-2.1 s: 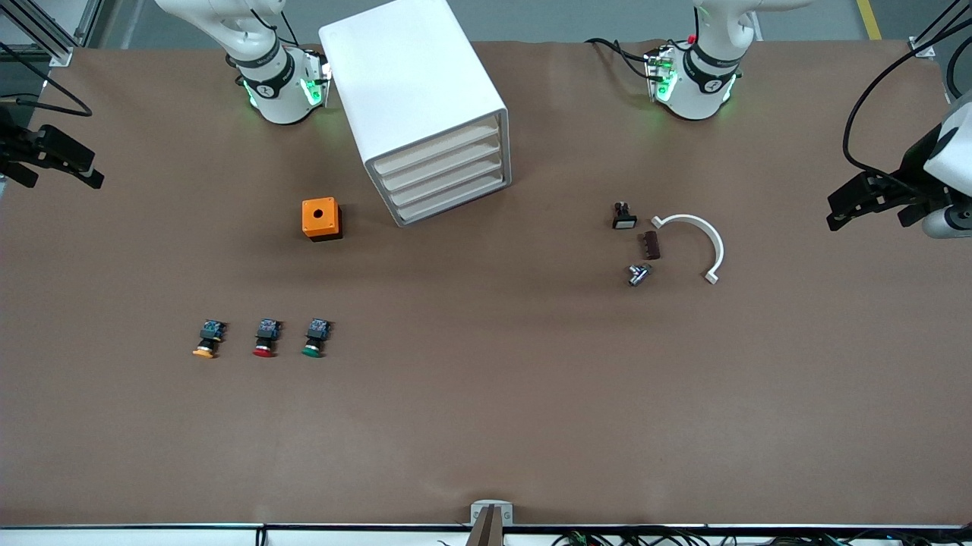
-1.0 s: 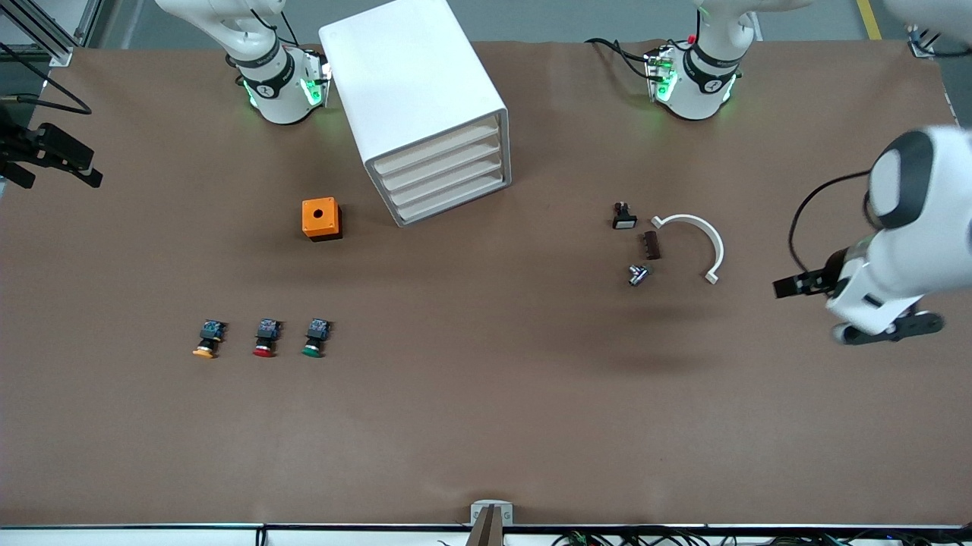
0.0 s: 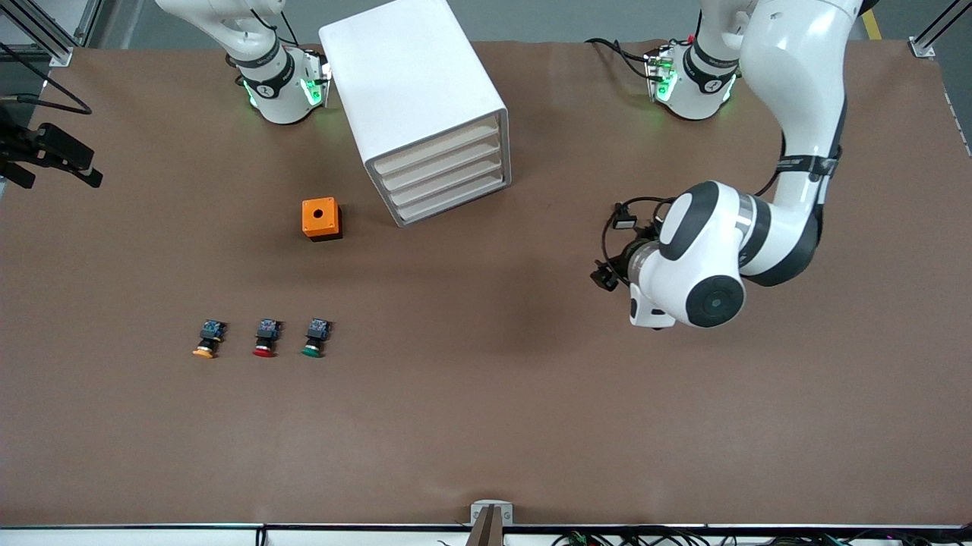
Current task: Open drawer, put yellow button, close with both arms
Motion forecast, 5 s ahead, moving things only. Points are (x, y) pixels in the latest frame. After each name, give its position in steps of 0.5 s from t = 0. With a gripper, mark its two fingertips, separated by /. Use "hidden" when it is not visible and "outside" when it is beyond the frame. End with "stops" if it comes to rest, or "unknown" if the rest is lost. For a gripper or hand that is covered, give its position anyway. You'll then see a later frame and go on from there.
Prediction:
white drawer: (412, 86) (412, 86) (412, 86) (412, 86) (412, 86) (412, 86) (412, 86) (414, 91) (433, 137) (447, 165) (447, 165)
robot's left gripper: (601, 263)/(637, 233) (549, 231)/(564, 190) (520, 200)/(523, 165) (495, 179)/(495, 157) (486, 171)/(485, 153) (469, 149)/(468, 132) (462, 133)/(461, 127) (462, 139)/(462, 135) (479, 183)/(479, 179) (495, 207)/(495, 202) (496, 230)/(503, 201)
robot's right gripper: (35, 183)/(97, 182) (35, 183)/(97, 182) (36, 183)/(99, 182) (37, 183)/(100, 182) (37, 183)/(100, 182) (37, 183)/(100, 182) (37, 183)/(100, 182) (36, 183)/(99, 182) (31, 183)/(94, 182) (32, 184)/(95, 184) (54, 209)/(113, 209)

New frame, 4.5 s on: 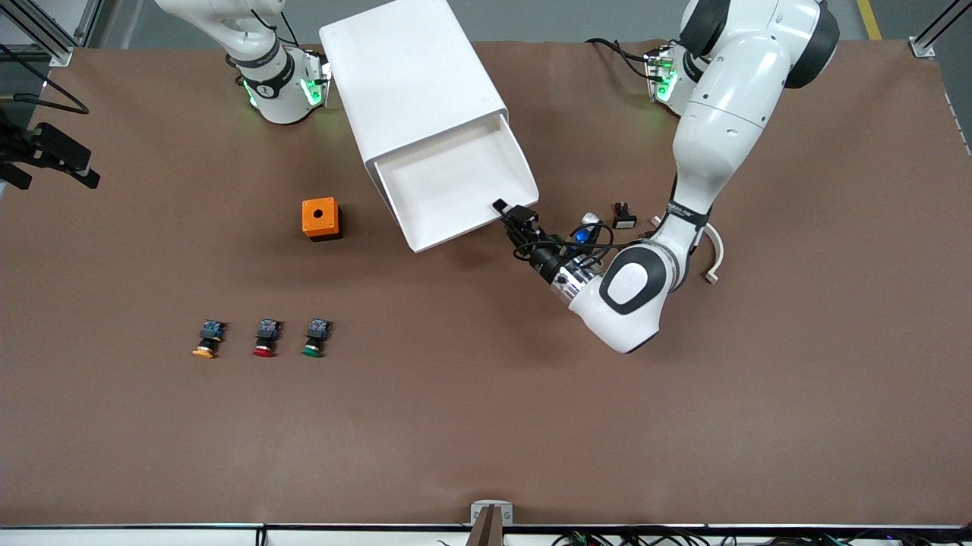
robot's left gripper: (495, 207)/(495, 202) (495, 227)/(501, 201) (505, 259)/(526, 219) (520, 297)/(546, 260) (555, 334)/(585, 301) (571, 335)/(610, 307) (590, 343)/(630, 315) (601, 343)/(641, 314) (597, 336)/(637, 308) (588, 329)/(628, 302) (589, 329)/(629, 303)
robot's right gripper: (31, 184)/(94, 183) (50, 205)/(110, 205) (61, 244)/(116, 246) (75, 272)/(128, 275) (108, 296)/(157, 299) (132, 303)/(177, 308) (147, 306)/(189, 312) (160, 324)/(200, 331) (177, 331)/(215, 337) (182, 329)/(220, 335) (190, 330)/(218, 335)

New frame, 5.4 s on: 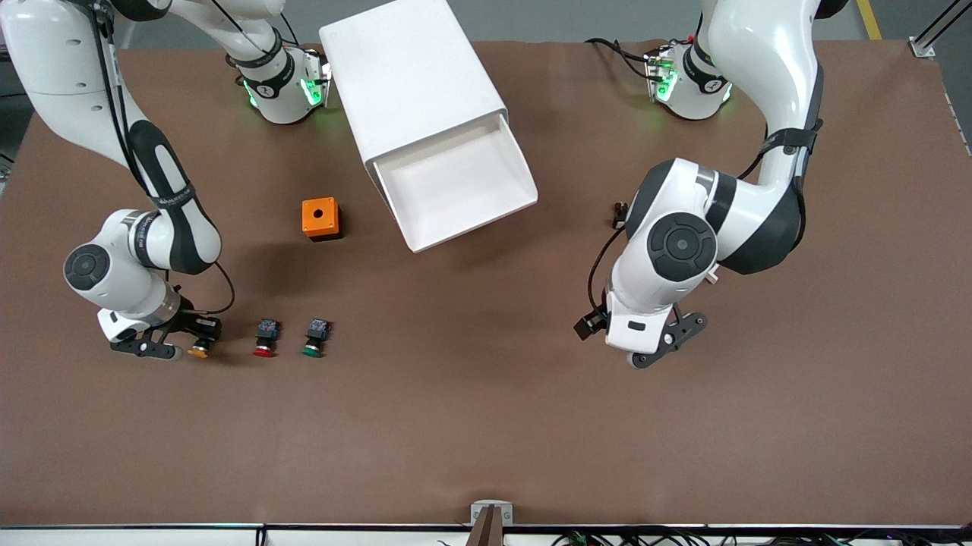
yellow push button: (204, 340) (191, 338) (207, 306) (224, 273) (254, 240) (324, 209) (389, 180) (420, 178) (451, 177) (464, 178) (470, 181)
robot's right gripper: (197, 332)/(213, 335) (186, 329)/(203, 332) (174, 305)/(192, 310) (192, 263)/(209, 271) (262, 222)/(279, 233) (343, 189)/(358, 202) (399, 165)/(413, 179) (442, 158)/(455, 172) (460, 165)/(472, 179) (463, 169)/(475, 183) (469, 171)/(480, 185)

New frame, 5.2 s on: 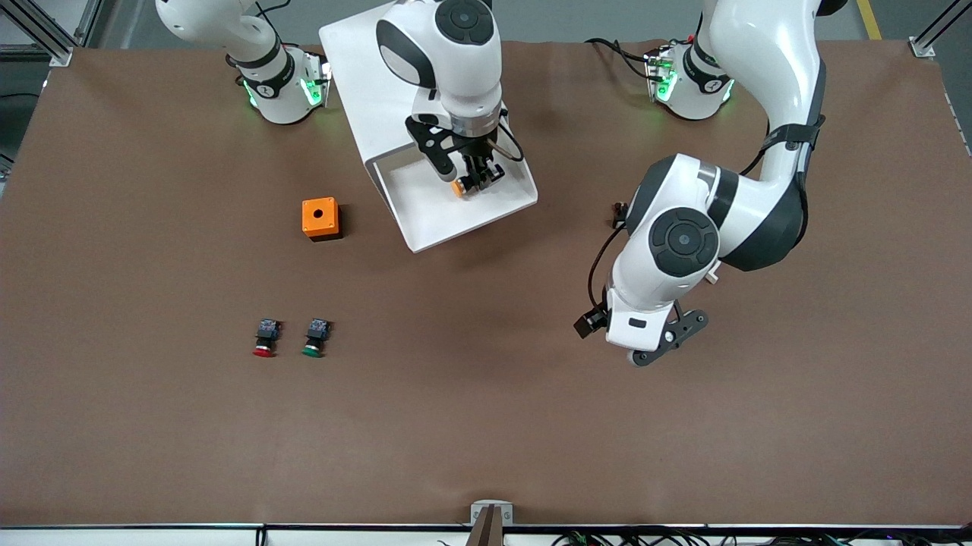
white drawer: (447, 165) (447, 165) (447, 165) (447, 165) (446, 165) (443, 160) (440, 156) (433, 140) (425, 119) (416, 98) (412, 88)
robot's left gripper: (589, 327)/(629, 301) (589, 327)/(629, 301) (575, 317)/(617, 293) (522, 279)/(566, 262) (489, 251)/(533, 235) (471, 239)/(514, 223) (463, 234)/(505, 219) (448, 217)/(490, 201) (436, 199)/(477, 183) (427, 182)/(467, 166) (421, 171)/(460, 154)
robot's right gripper: (473, 171)/(483, 186) (461, 162)/(486, 197) (406, 177)/(439, 212) (307, 203)/(352, 230) (212, 220)/(264, 237) (125, 219)/(179, 230) (82, 210)/(139, 213) (80, 210)/(138, 212) (80, 211)/(139, 210) (85, 212)/(145, 210) (69, 212)/(130, 211)

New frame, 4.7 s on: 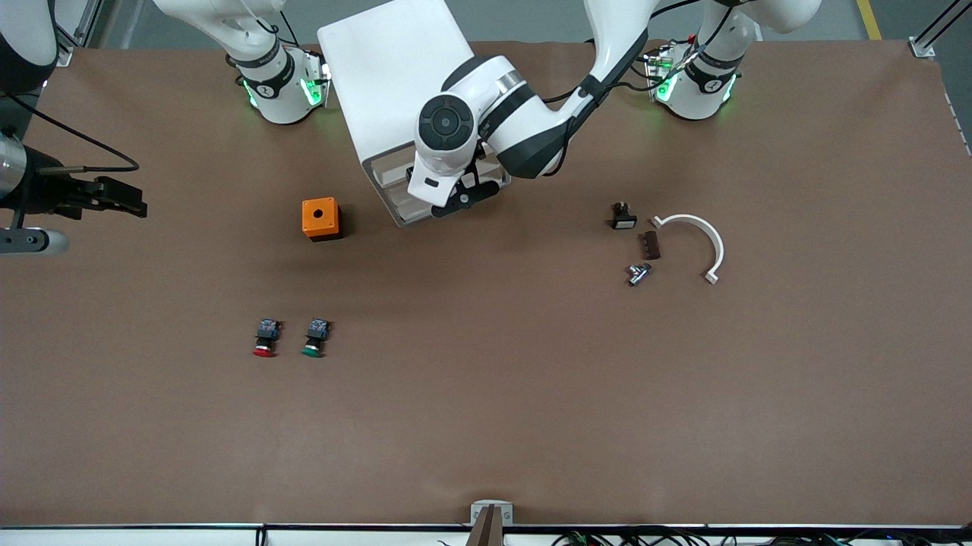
robot's left gripper: (424, 178)/(464, 162) (420, 169)/(459, 151) (421, 170)/(460, 152) (429, 190)/(469, 169) (479, 190)/(524, 168) (609, 159)/(665, 145) (748, 156)/(806, 149) (800, 165)/(858, 160) (796, 177)/(851, 171) (811, 193)/(868, 186) (823, 198)/(882, 192)
robot's right gripper: (82, 212)/(142, 210) (56, 211)/(119, 211) (58, 210)/(121, 209) (58, 202)/(120, 204) (62, 179)/(123, 180) (48, 172)/(110, 174) (31, 161)/(95, 162) (34, 157)/(99, 158) (41, 159)/(105, 160) stops

